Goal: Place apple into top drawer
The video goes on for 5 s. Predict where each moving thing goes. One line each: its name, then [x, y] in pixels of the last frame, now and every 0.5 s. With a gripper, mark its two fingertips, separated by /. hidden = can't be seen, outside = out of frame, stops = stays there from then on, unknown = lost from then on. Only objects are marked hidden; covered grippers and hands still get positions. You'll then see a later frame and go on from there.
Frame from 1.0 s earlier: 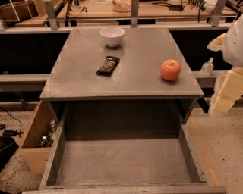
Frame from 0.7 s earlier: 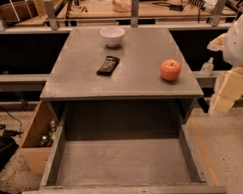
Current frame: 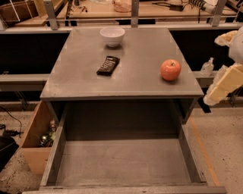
red apple: [170, 70] [170, 70] [170, 70] [170, 70] [170, 70] [170, 70] [170, 70] [167, 69] [165, 68] [164, 65] [159, 62]
robot gripper: [207, 102]/[216, 41] [200, 87]/[222, 35] [193, 77]/[217, 35] [185, 73]/[207, 39] [176, 75]/[196, 45] [167, 76]/[184, 49] [159, 77]/[172, 54] [155, 75]/[164, 57] [154, 74]/[161, 59] [153, 70]/[160, 56] [148, 67]/[155, 52]

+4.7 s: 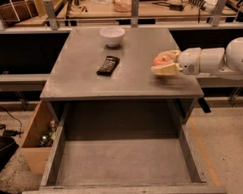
red apple: [163, 64] [157, 61] [150, 76] [141, 99] [134, 113] [128, 119] [130, 127] [137, 139] [142, 147] [141, 151] [136, 152]
robot gripper: [153, 69]/[159, 55] [146, 66]/[153, 50] [138, 81]/[146, 65] [130, 105]/[138, 88] [122, 119]/[130, 102] [117, 126]/[125, 108] [120, 134]/[126, 116] [128, 148]/[132, 128] [134, 157]/[137, 136] [134, 161]/[135, 140] [128, 163]/[130, 142]

